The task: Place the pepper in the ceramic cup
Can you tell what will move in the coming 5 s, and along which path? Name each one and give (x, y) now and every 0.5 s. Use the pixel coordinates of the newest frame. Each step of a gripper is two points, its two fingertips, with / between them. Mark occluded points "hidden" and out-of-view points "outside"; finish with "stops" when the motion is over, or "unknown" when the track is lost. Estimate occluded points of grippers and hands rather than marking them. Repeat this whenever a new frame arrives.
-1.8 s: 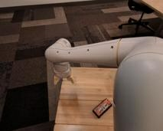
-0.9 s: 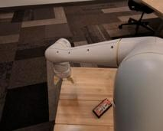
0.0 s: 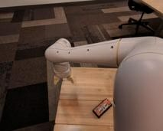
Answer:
robot's right gripper: (57, 86)/(73, 84) (57, 86)/(73, 84) (57, 86)/(73, 84) (57, 86)/(73, 84) (61, 87)/(77, 86) (83, 90)/(99, 90) (91, 90)/(108, 90) (102, 100)/(119, 99) (112, 107)/(131, 106) (113, 110)/(132, 110) (115, 115)/(132, 116)

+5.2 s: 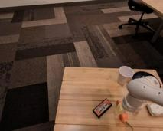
orange pepper: (123, 113) (123, 113) (126, 106) (128, 98) (129, 87) (129, 78) (130, 74) (130, 72) (129, 73) (128, 73) (128, 73)
robot's right gripper: (115, 115)/(132, 115) (115, 118)/(130, 117) (124, 118)/(125, 118) (124, 100)/(126, 100) (124, 97)/(125, 97) (129, 78)/(131, 77) (131, 76)/(132, 76) (127, 78)/(128, 78) stops

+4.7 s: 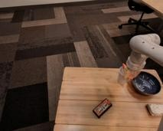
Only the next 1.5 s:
robot's right gripper: (126, 78)/(128, 78) (126, 78)/(128, 78) (119, 79)/(136, 76) (118, 79)/(136, 76)

